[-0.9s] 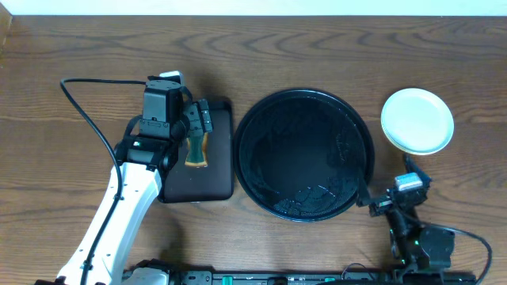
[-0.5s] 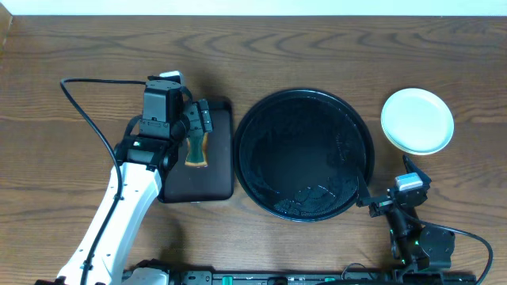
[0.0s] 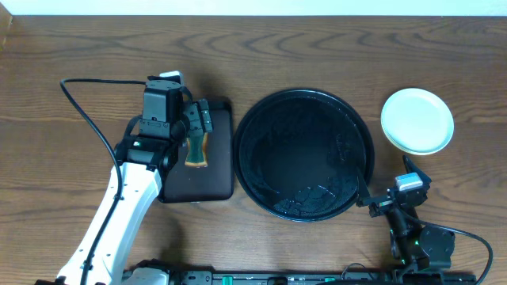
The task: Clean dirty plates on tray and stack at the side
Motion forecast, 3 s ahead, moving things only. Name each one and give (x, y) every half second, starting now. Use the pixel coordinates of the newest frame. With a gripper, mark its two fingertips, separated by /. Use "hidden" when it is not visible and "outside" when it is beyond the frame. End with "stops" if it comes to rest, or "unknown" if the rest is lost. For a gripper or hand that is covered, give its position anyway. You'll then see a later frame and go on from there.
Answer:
robot's left gripper: (168, 115)/(203, 107) (167, 115)/(202, 107) (148, 154)/(186, 146) (118, 155)/(156, 151) (137, 154)/(171, 150) (149, 166)/(182, 160) (149, 166)/(182, 160)

